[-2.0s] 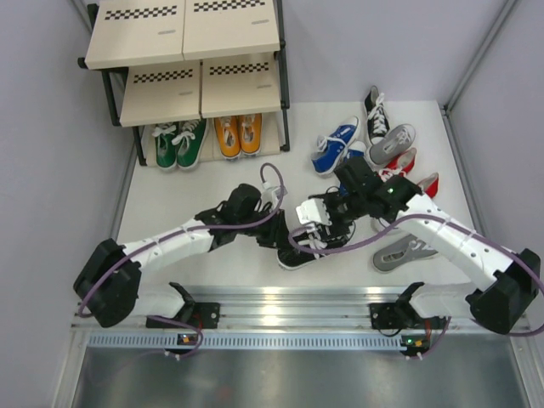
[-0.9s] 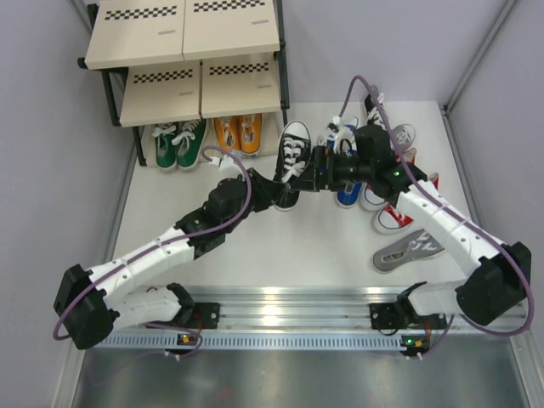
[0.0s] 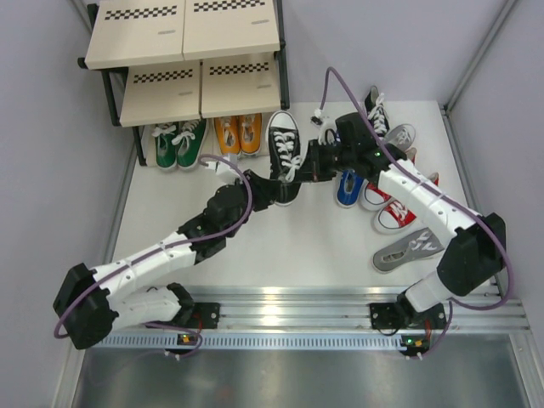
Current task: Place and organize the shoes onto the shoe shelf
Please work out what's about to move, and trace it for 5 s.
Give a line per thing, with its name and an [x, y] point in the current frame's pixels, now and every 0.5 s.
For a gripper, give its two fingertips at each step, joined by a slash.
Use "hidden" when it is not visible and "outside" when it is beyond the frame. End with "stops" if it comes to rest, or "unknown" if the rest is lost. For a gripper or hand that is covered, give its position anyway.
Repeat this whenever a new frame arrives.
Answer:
black sneaker with white laces: [284, 157] [274, 168] [269, 178] [270, 179] [270, 180] [262, 182] [253, 184] [249, 183] [248, 179] [248, 178] [262, 174]
robot's left gripper: [275, 184]/[281, 182] [266, 189]/[280, 186] [254, 198]/[266, 190] [257, 193]/[268, 180] [260, 175]/[262, 171] [241, 181]/[243, 175] [241, 184]/[242, 178] [240, 182]/[239, 176] [243, 181]/[242, 174] [242, 180]/[241, 173] [240, 185]/[237, 165]
robot's right gripper: [295, 179]/[295, 179] [296, 177]/[296, 177] [293, 182]/[294, 182] [293, 184]/[293, 184] [293, 188]/[294, 188] [308, 202]/[306, 171] [305, 233]/[294, 200] [286, 221]/[282, 187] [280, 206]/[279, 187] [279, 207]/[278, 197] [286, 202]/[286, 192]

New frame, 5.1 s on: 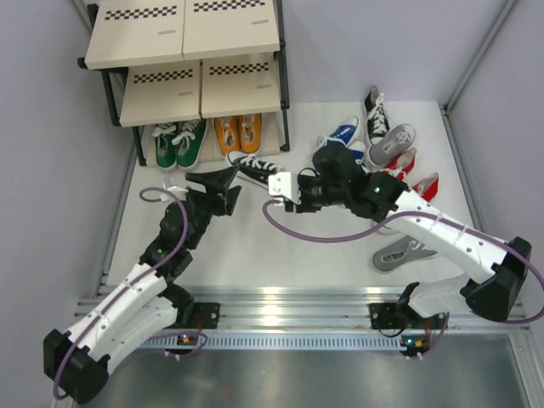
black sneaker with white laces: [264, 173] [259, 146] [250, 113] [247, 89] [256, 79] [266, 75] [265, 80] stops
robot's left gripper: [238, 185]/[236, 167] [220, 200]/[229, 185] [213, 207]/[228, 194] [210, 207]/[223, 196] [211, 209]/[224, 197] [211, 210]/[224, 197] [212, 210]/[225, 197] [213, 210]/[227, 198] [215, 207]/[232, 197] [220, 207]/[239, 198] [225, 209]/[245, 200]
robot's right gripper: [287, 201]/[287, 191] [286, 177]/[287, 166] [261, 144]/[263, 134] [252, 122]/[254, 112] [260, 113]/[262, 104] [267, 111]/[270, 101] [260, 118]/[269, 92] [253, 123]/[263, 90] [258, 139]/[264, 103] [294, 154]/[304, 116] [357, 164]/[378, 141]

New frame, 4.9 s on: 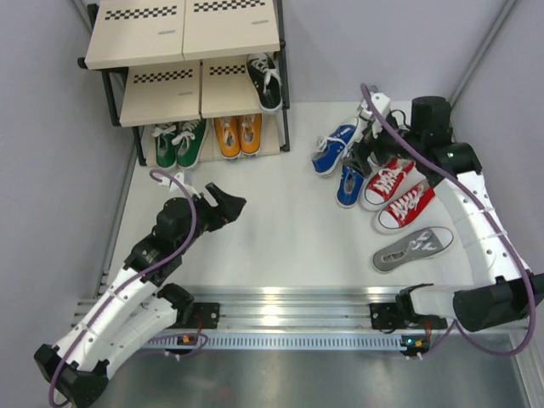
black sneaker with white laces: [377, 120] [377, 120] [377, 120] [377, 120] [377, 120] [376, 120] [373, 119] [363, 116] [343, 159] [320, 223] [308, 231]
grey sneaker: [391, 145] [391, 145] [391, 145] [391, 145] [391, 145] [391, 146] [396, 147] [387, 151] [382, 153] stops
robot's left gripper: [224, 208]/[243, 200] [233, 210]/[252, 202] [236, 215]/[255, 207] [241, 214]/[258, 205] [243, 217]/[259, 205] [244, 216]/[261, 204] [247, 212]/[263, 200] [255, 202]/[269, 192] [268, 206]/[277, 200] [266, 232]/[277, 231] [270, 241]/[282, 240]
robot's right gripper: [343, 160]/[362, 133] [386, 174]/[411, 162] [404, 190]/[429, 178] [394, 124]/[420, 123] [376, 111]/[400, 111] [371, 126]/[383, 125] [376, 125]/[377, 125] [378, 91]/[378, 91] [340, 185]/[340, 185] [327, 221]/[327, 221] [317, 228]/[317, 228]

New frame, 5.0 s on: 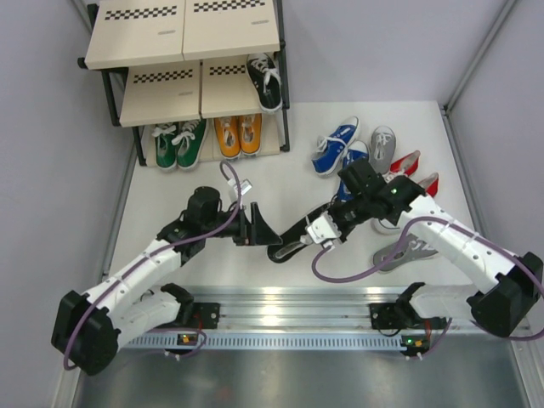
black sneaker with white laces: [307, 231] [304, 231] [295, 227] [286, 220] [286, 213] [289, 205] [285, 189] [257, 139] [227, 102] [232, 88] [235, 86]
robot's left gripper: [270, 241]/[282, 241] [277, 245]/[285, 246] [276, 239]/[280, 239] [264, 241]/[268, 240] [266, 237]/[270, 235] [271, 229]/[274, 227] [268, 216]/[271, 215] [251, 172]/[254, 169] [225, 130]/[227, 124] [234, 106]/[236, 100] [233, 109]/[236, 98]
robot's right gripper: [316, 229]/[316, 228] [312, 228]/[312, 228] [307, 220]/[305, 216] [299, 201]/[306, 187] [302, 191]/[311, 188] [305, 184]/[314, 184] [307, 160]/[317, 156] [345, 160]/[358, 151] stops

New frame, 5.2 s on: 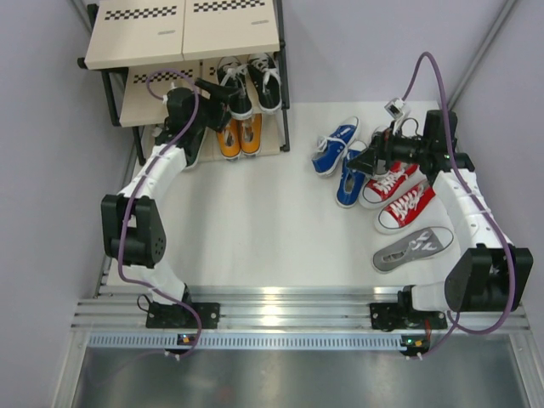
robot's left gripper: [232, 112]/[237, 90] [220, 119]/[230, 93] [207, 118]/[217, 92] [207, 118]/[219, 94] [207, 161]/[224, 148] [210, 193]/[227, 184] [200, 200]/[217, 190] [199, 203]/[216, 192] stops
robot's right gripper: [347, 164]/[360, 153] [347, 168]/[362, 158] [349, 169]/[365, 158] [351, 171]/[367, 156] [346, 172]/[359, 156] [311, 151]/[320, 137] [288, 97]/[290, 95] [288, 95]/[289, 94] [282, 105]/[283, 104] [274, 110]/[275, 109] [279, 107]/[280, 106]

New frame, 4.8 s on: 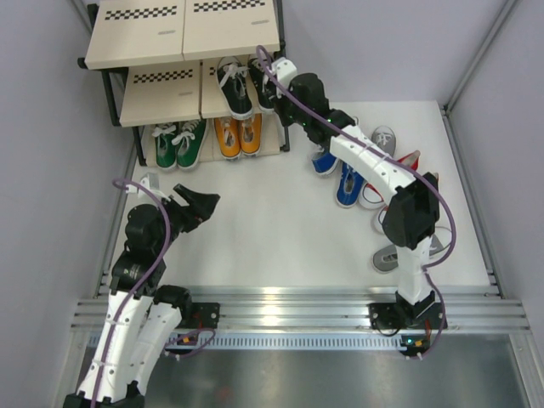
robot's left gripper: [201, 206]/[217, 195] [201, 206]/[217, 195] [201, 206]/[217, 195] [203, 200]/[219, 189] [212, 127]/[212, 127] [211, 97]/[211, 97] [217, 89]/[217, 89] [212, 89]/[218, 86] [206, 96]/[217, 90] [188, 120]/[207, 112] [207, 205]/[225, 195]
robot's right gripper: [274, 109]/[276, 108] [280, 107]/[281, 106] [272, 105]/[273, 105] [273, 116]/[276, 113] [315, 121]/[318, 117] [341, 139]/[344, 135] [355, 137]/[358, 134] [359, 139]/[363, 136] [361, 145]/[366, 140] [369, 158]/[388, 146] [385, 196]/[405, 184]

